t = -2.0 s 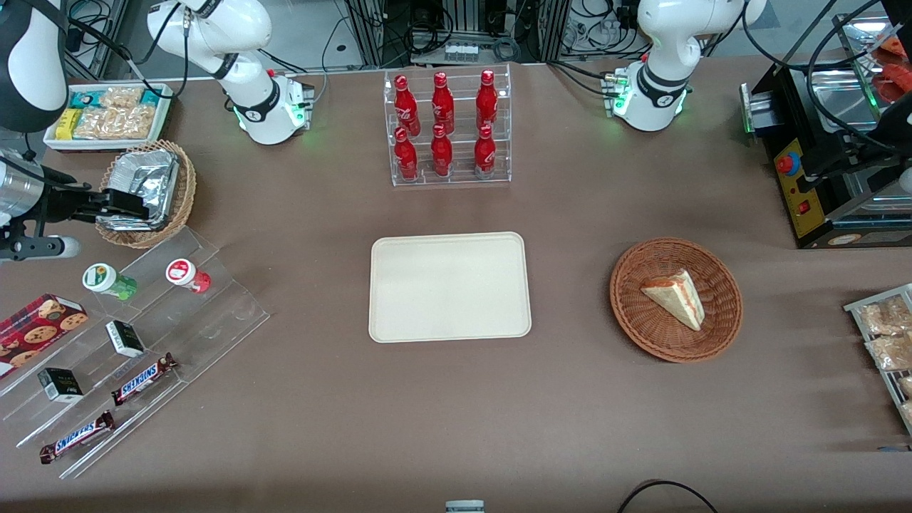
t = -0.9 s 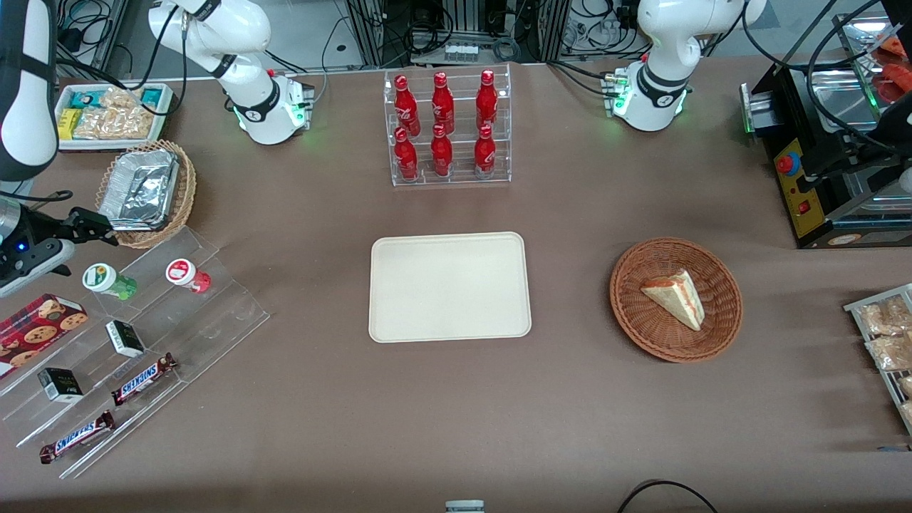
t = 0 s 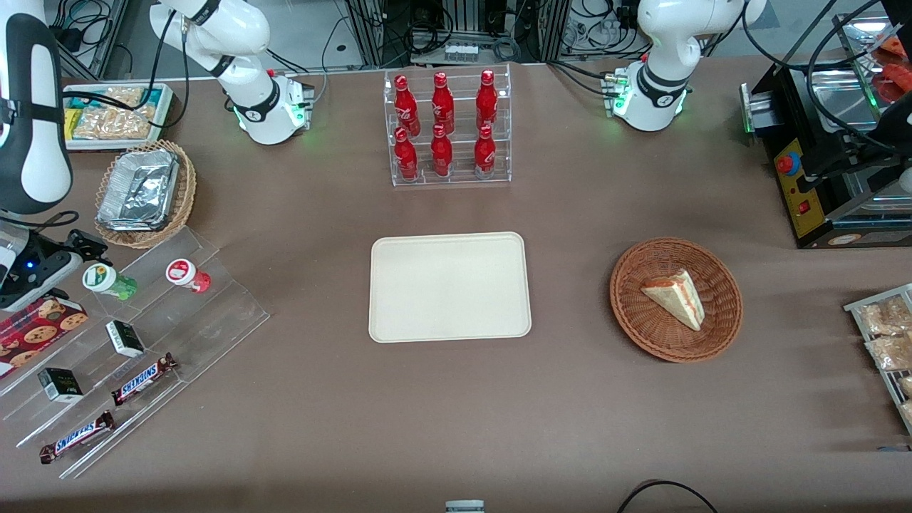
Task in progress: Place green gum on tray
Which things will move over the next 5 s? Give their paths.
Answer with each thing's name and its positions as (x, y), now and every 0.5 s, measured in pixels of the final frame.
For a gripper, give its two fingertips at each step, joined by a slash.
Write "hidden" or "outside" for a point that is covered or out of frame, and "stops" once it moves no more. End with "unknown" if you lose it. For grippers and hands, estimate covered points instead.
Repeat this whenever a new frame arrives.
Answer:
green gum bottle with white lid: (110, 281) (110, 281) (110, 281) (103, 278) (117, 277) (171, 278) hidden hidden hidden hidden hidden
gripper: (68, 295)/(108, 265) (77, 293)/(115, 264) (93, 289)/(116, 272) (86, 287)/(110, 269) (93, 283)/(117, 264) (148, 283)/(173, 266) (234, 272)/(261, 259) (323, 264)/(349, 258) (384, 265)/(409, 263) (421, 267)/(446, 267) (432, 276)/(456, 276)

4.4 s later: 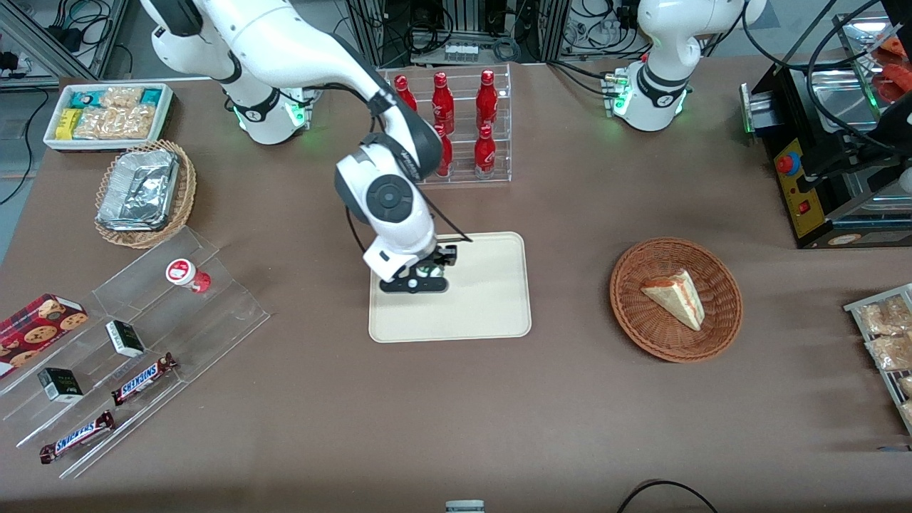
gripper: (417, 267)/(442, 266) (431, 275)/(455, 275) (435, 278)/(458, 278) (433, 279)/(458, 279) (425, 280)/(462, 279) (425, 280)/(464, 279) (387, 263)/(429, 257) (337, 266)/(381, 256) (271, 272)/(318, 264) (205, 277)/(251, 271) (146, 271)/(193, 264)

